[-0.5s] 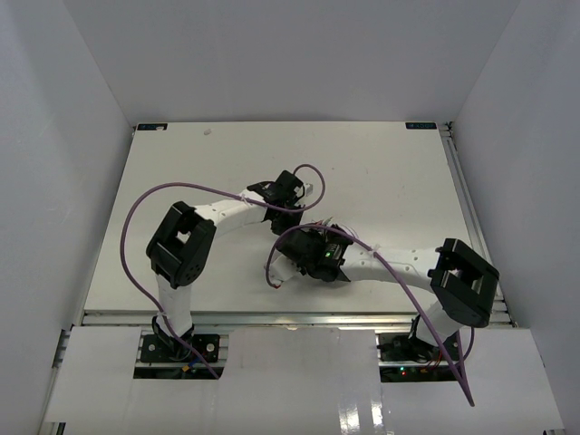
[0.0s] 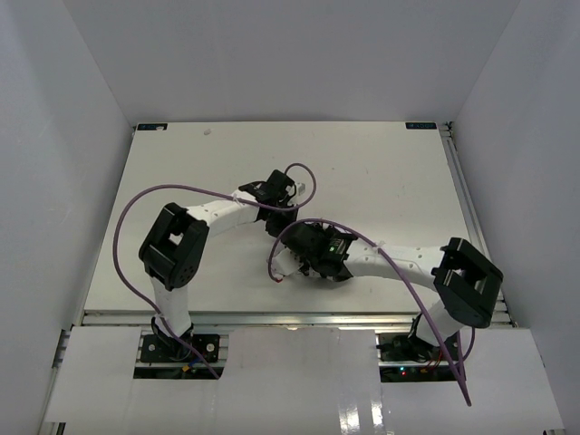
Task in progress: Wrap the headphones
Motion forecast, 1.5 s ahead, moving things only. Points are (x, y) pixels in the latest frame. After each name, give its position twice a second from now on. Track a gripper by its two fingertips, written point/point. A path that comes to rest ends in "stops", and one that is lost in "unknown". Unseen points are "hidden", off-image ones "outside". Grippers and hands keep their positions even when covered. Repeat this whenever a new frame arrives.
robot's left gripper: (290, 241)/(293, 242) (288, 230)/(296, 231) (272, 203)/(294, 207) (235, 211)/(260, 223)
robot's right gripper: (319, 237)/(313, 226) (325, 220)/(320, 200) (364, 203)/(379, 173) (388, 203)/(417, 193)

